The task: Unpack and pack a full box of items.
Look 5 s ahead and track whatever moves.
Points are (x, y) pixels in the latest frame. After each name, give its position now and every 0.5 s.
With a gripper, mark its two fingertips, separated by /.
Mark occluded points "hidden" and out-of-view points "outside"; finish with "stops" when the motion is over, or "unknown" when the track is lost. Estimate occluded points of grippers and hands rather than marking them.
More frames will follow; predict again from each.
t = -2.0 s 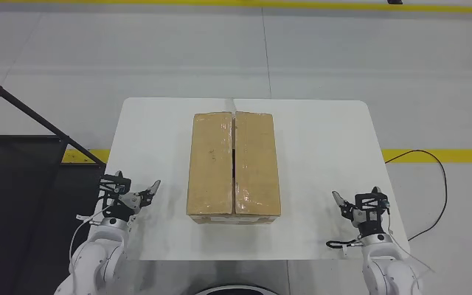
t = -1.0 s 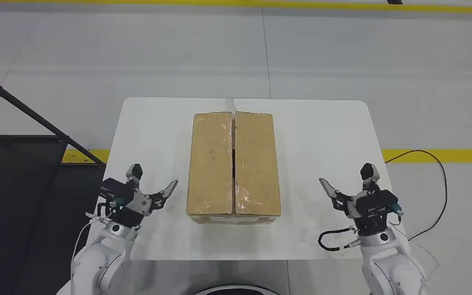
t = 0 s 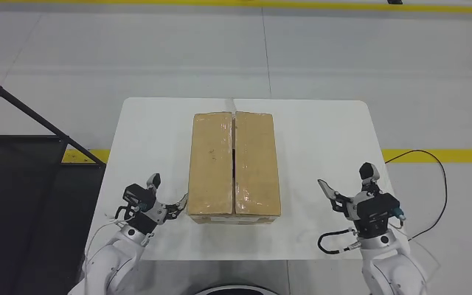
brown cardboard box: (234, 169) (238, 169) (248, 167) (259, 164) (266, 161) (267, 159) (266, 156) stops
robot's left gripper: (153, 172)/(193, 196) (166, 172)/(205, 198) (181, 173)/(218, 201) (203, 170)/(237, 203) (215, 167)/(252, 196) (171, 154)/(213, 174) (148, 151)/(191, 165) (134, 151)/(179, 162) (119, 146)/(165, 153) (145, 115)/(187, 132) (176, 109)/(211, 133)
robot's right gripper: (315, 182)/(368, 162) (312, 182)/(364, 161) (311, 191)/(365, 165) (315, 197)/(370, 170) (323, 192)/(379, 171) (323, 195)/(374, 178) (320, 180)/(370, 170) (315, 165)/(364, 156) (313, 153)/(362, 144) (333, 173)/(389, 158) (346, 189)/(409, 172)

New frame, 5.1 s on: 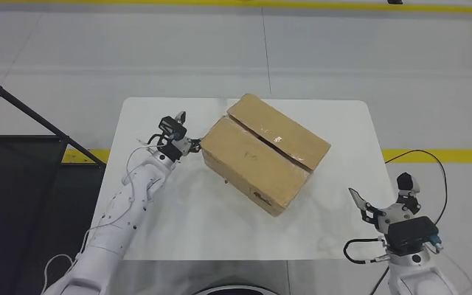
brown cardboard box: (264, 153) (267, 158) (271, 162) (277, 166) stops
robot's left gripper: (180, 110)/(214, 135) (181, 122)/(215, 150) (184, 136)/(218, 166) (198, 148)/(229, 184) (173, 141)/(208, 169) (184, 119)/(216, 146) (172, 107)/(209, 130) (141, 125)/(183, 145) (117, 151)/(164, 165) (80, 158)/(133, 164) (95, 175)/(144, 183)
robot's right gripper: (346, 190)/(409, 172) (343, 191)/(405, 172) (336, 190)/(397, 168) (334, 189)/(395, 167) (335, 187)/(396, 166) (348, 190)/(411, 173) (351, 187)/(414, 170) (331, 178)/(392, 152) (320, 179)/(379, 148) (319, 180)/(377, 150) (312, 180)/(370, 148)

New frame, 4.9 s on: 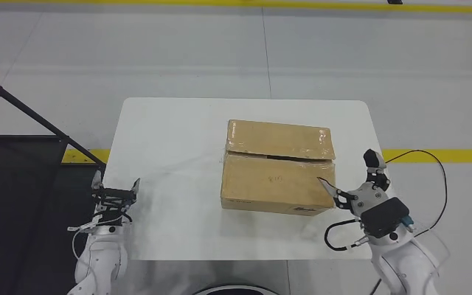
robot's left gripper: (89, 171)/(139, 178) (95, 173)/(146, 180) (141, 151)/(180, 172) (125, 135)/(168, 151) (92, 156)/(144, 160) (108, 170)/(154, 175) (112, 175)/(157, 181) (128, 176)/(174, 191) (114, 168)/(171, 191) (103, 165)/(162, 185) (105, 156)/(155, 172)
robot's right gripper: (315, 180)/(373, 149) (309, 178)/(366, 145) (316, 180)/(375, 149) (323, 181)/(383, 152) (315, 177)/(373, 146) (314, 177)/(372, 146) (315, 181)/(373, 149) (314, 183)/(372, 149) (335, 173)/(374, 137) (335, 173)/(372, 138) (347, 173)/(346, 159)

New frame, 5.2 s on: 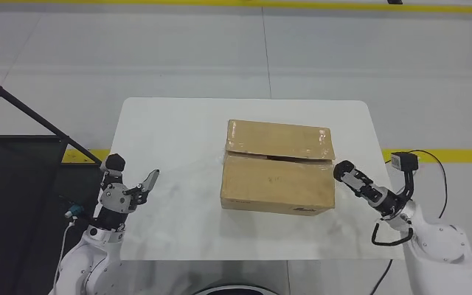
brown cardboard box: (279, 167) (279, 167) (279, 167) (279, 169) (278, 175) (278, 178) (280, 178) (282, 178) (283, 177) (284, 177) (285, 173)
robot's left gripper: (109, 154)/(158, 171) (109, 155)/(158, 172) (114, 155)/(162, 174) (154, 157)/(195, 196) (175, 166)/(212, 209) (192, 179)/(222, 222) (200, 181)/(228, 221) (217, 182)/(239, 222) (221, 179)/(244, 219) stops
robot's right gripper: (343, 175)/(336, 165) (341, 172)/(333, 164) (359, 179)/(333, 164) (371, 221)/(327, 187) (315, 258)/(300, 216) (338, 234)/(315, 200) (356, 191)/(326, 176) (357, 171)/(325, 172) (354, 158)/(324, 169) (348, 140)/(322, 158) (346, 119)/(321, 138)

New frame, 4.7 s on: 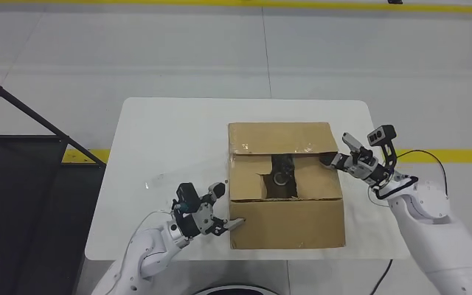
brown cardboard box: (285, 177) (285, 171) (285, 169) (285, 171) (285, 169) stops
robot's left gripper: (220, 181)/(244, 221) (220, 182)/(245, 222) (217, 182)/(244, 221) (216, 182)/(243, 221) (179, 162)/(215, 197) (140, 162)/(180, 188) (127, 165)/(168, 189) (83, 173)/(129, 188) (66, 184)/(113, 198) (72, 170)/(119, 187) (104, 129)/(157, 160)
robot's right gripper: (346, 133)/(320, 153) (341, 105)/(322, 123) (309, 86)/(312, 103) (309, 83)/(312, 103) (304, 108)/(294, 125) (272, 144)/(274, 160) (261, 132)/(257, 149) (210, 147)/(218, 154) (186, 155)/(202, 160) (198, 148)/(208, 152) (280, 149)/(265, 139)

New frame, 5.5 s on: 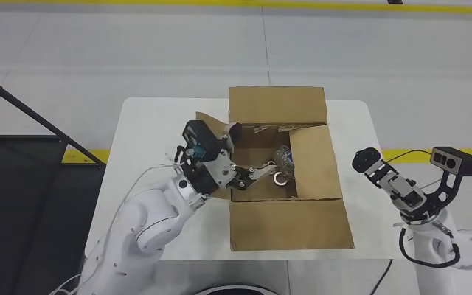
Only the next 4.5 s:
robot's left gripper: (234, 122)/(275, 168) (249, 126)/(289, 174) (301, 149)/(343, 182) (292, 158)/(330, 166) (286, 165)/(321, 168) (295, 167)/(329, 168) (303, 155)/(339, 161) (325, 148)/(371, 163) (350, 151)/(399, 167) (356, 158)/(404, 172)
robot's right gripper: (396, 180)/(356, 152) (403, 180)/(362, 152) (403, 180)/(362, 152) (403, 180)/(362, 152) (402, 170)/(365, 149) (410, 174)/(372, 152) (399, 167)/(372, 154) (424, 176)/(390, 157) (469, 194)/(425, 164) outside/(451, 174)

